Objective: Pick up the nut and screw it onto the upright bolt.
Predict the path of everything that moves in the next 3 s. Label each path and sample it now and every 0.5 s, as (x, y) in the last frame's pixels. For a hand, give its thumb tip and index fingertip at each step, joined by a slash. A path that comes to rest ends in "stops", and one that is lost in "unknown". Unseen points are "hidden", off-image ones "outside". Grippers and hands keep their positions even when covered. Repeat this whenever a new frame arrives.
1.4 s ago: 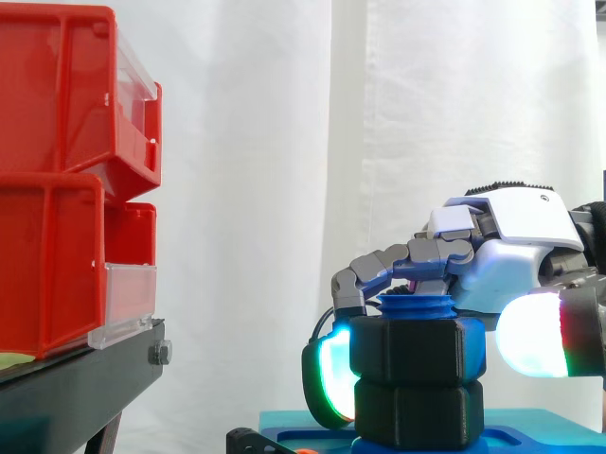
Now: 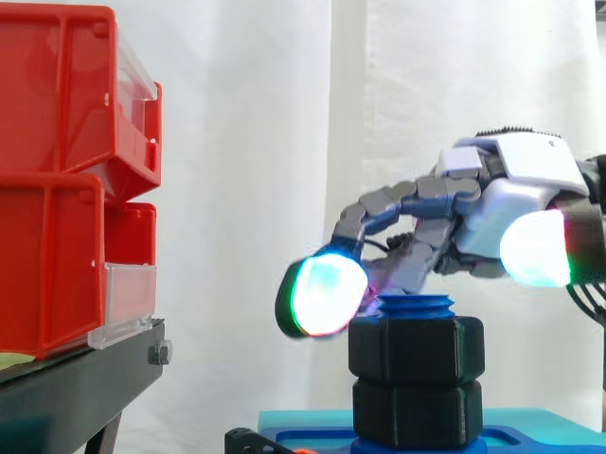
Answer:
five-fingered robot hand with glowing fingertips: (505, 250)/(311, 324) (510, 170)/(314, 243) (524, 126)/(367, 226) (503, 108)/(386, 227) (502, 97)/(384, 218) (500, 99)/(385, 219) (496, 103)/(385, 220)

